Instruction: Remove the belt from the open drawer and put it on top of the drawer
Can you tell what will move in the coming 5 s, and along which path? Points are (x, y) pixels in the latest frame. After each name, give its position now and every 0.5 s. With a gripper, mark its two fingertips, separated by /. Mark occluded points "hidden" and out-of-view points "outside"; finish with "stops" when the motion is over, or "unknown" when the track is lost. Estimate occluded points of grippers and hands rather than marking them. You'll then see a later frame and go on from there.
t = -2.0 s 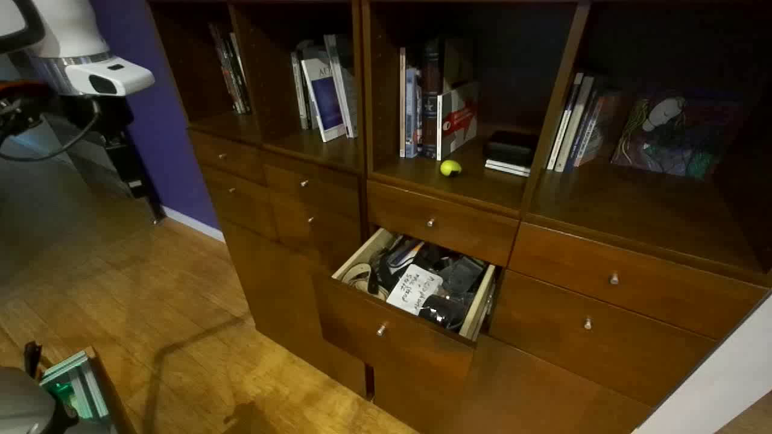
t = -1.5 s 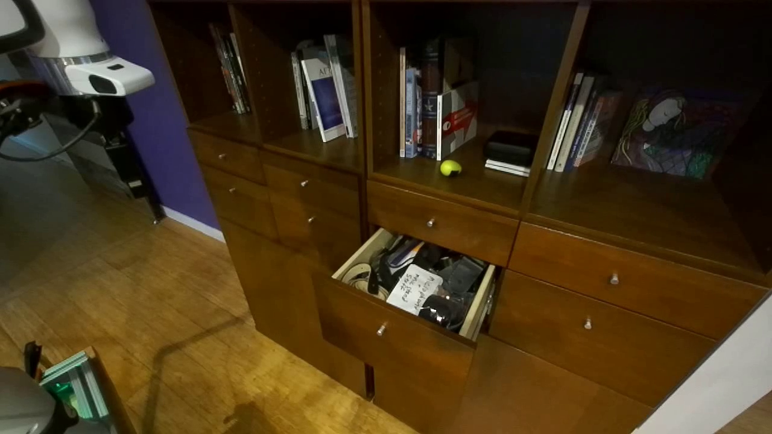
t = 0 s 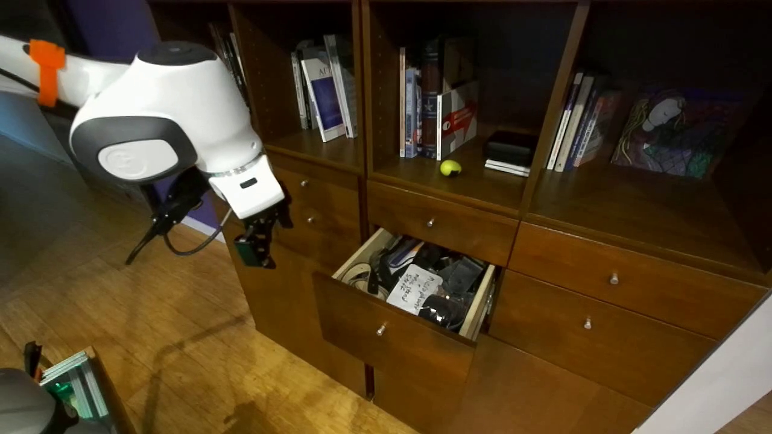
brown and beige leather belt: (363, 282) (363, 282) (363, 282) (363, 282) (363, 282) (363, 282) (363, 282) (364, 281) (369, 270) (374, 256) (374, 235)
gripper: (273, 266)/(289, 229) (282, 259)/(296, 223) (316, 260)/(332, 226) (346, 264)/(360, 237) (357, 269)/(367, 251) (363, 273)/(370, 260) (367, 276)/(371, 268) (370, 271)/(371, 270) (372, 236)/(373, 234) (379, 203)/(380, 201) (395, 154)/(396, 152)

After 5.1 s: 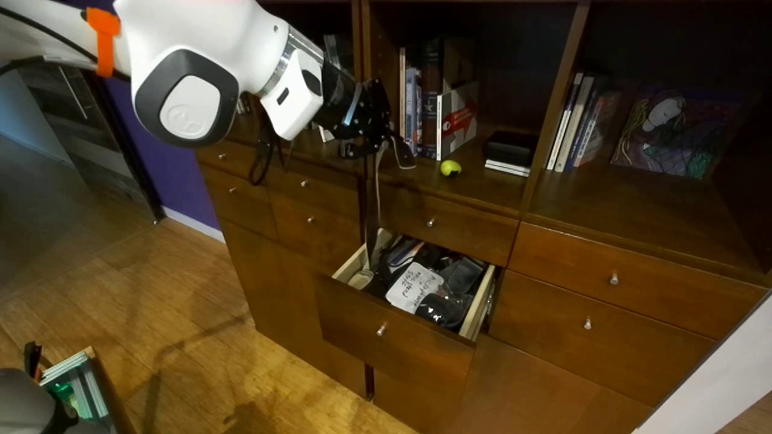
brown and beige leather belt: (373, 229) (374, 225) (372, 239) (364, 261) (378, 265) (382, 270) (378, 275) stops
gripper: (398, 143)/(399, 141) (400, 114)/(401, 111) (384, 166)/(385, 163) (376, 219)/(377, 217) (426, 211)/(427, 209) (432, 263)/(437, 253) (374, 257)/(395, 234) (356, 259)/(382, 232) (361, 269)/(385, 242) (362, 276)/(383, 248) (364, 281)/(384, 253)

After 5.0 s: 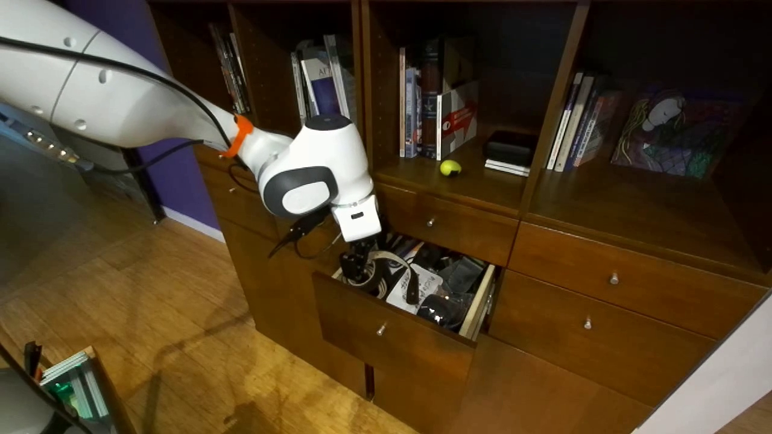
brown and beige leather belt: (376, 275) (376, 275) (378, 276) (384, 264) (390, 249) (399, 226) (408, 201) (439, 143) (455, 139) (469, 153) (471, 158)
gripper: (364, 281)/(384, 253) (363, 283)/(380, 255) (370, 279)/(379, 264) (375, 278)/(378, 272) (387, 246)/(390, 239) (405, 185)/(406, 178) (407, 190)/(408, 183) (431, 130)/(429, 124) (447, 129)/(444, 123) (462, 146)/(459, 140) (468, 156)/(462, 144)

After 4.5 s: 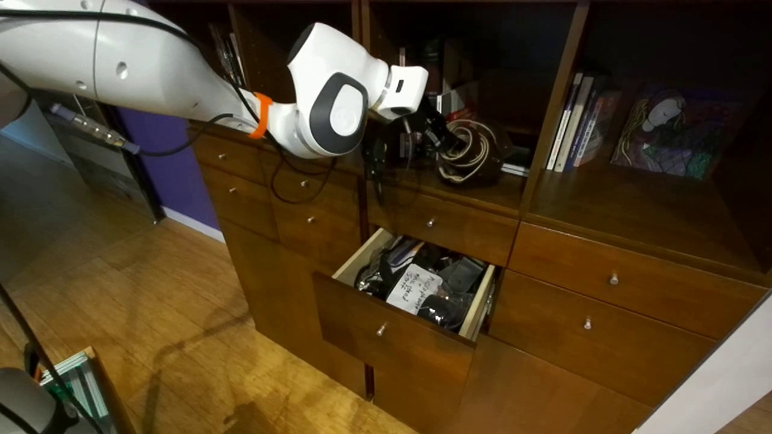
brown and beige leather belt: (469, 153) (470, 158) (472, 162) (472, 167) (466, 174) (457, 206) (442, 268) (438, 277) (435, 286) stops
gripper: (461, 144)/(459, 139) (468, 156)/(462, 144) (469, 152)/(455, 128) (469, 135)/(451, 109) (462, 152)/(449, 126) (459, 148)/(449, 122) (451, 159)/(445, 134) (431, 199)/(432, 188) (424, 204)/(425, 203) (412, 205)/(416, 192) (372, 190)/(375, 170)

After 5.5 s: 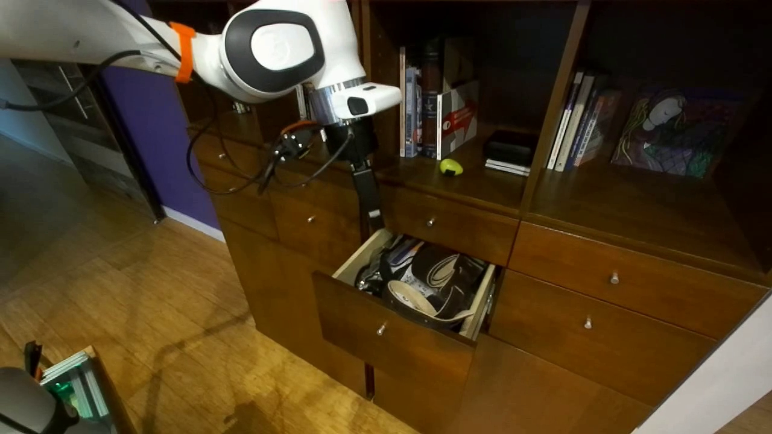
brown and beige leather belt: (434, 287) (434, 287) (434, 287) (434, 287) (434, 287) (434, 287) (433, 288) (439, 267) (428, 240) stops
gripper: (380, 227)/(375, 209) (387, 229)/(380, 213) (417, 253)/(402, 239) (442, 261)/(420, 249) (445, 268)/(419, 256) (441, 274)/(426, 266) (435, 263)/(434, 263) (440, 212)/(440, 212) (457, 152)/(457, 152) (456, 156)/(456, 156) (474, 152)/(474, 152)

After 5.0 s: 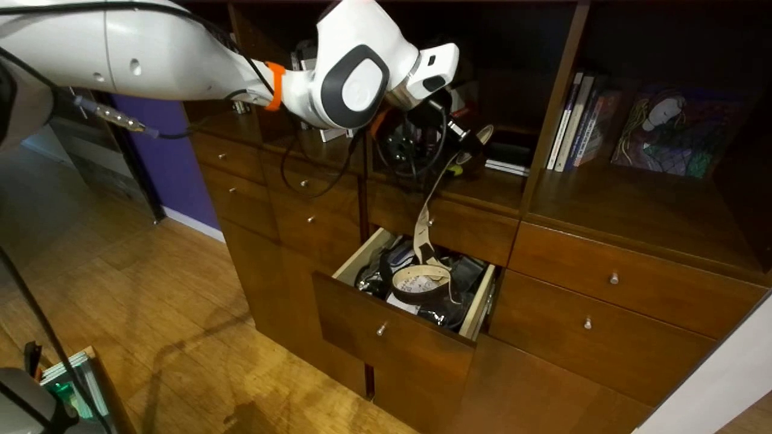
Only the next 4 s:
gripper: (474, 152)/(474, 152) (496, 150)/(496, 150) (500, 161)/(499, 160) (507, 172)/(492, 164) (506, 178)/(483, 167) (491, 181)/(468, 167) (488, 176)/(467, 157) (489, 160)/(469, 138) (480, 157)/(458, 136)

